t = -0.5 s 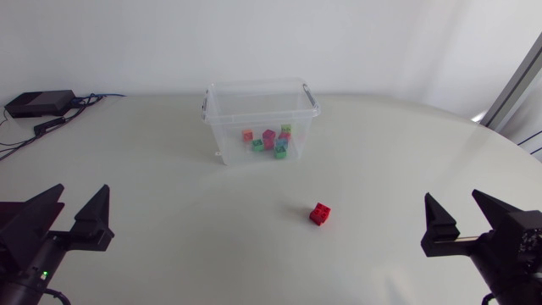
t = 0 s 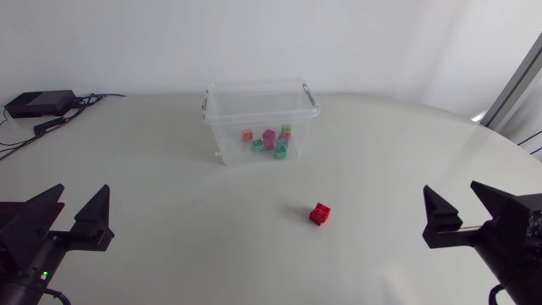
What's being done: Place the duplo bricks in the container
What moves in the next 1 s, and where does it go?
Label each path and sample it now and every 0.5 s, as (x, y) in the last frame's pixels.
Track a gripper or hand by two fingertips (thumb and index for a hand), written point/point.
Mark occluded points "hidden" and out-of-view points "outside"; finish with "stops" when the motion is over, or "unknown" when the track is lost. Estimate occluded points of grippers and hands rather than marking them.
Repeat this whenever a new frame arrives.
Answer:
red duplo brick: (321, 212) (321, 212) (316, 222)
clear plastic ruler: hidden (453, 246) (401, 242)
human hand: outside (500, 273)/(472, 269) (451, 261)/(423, 256)
robot's right gripper: (418, 191)/(467, 187) (385, 161)/(428, 151) (333, 199)/(358, 174)

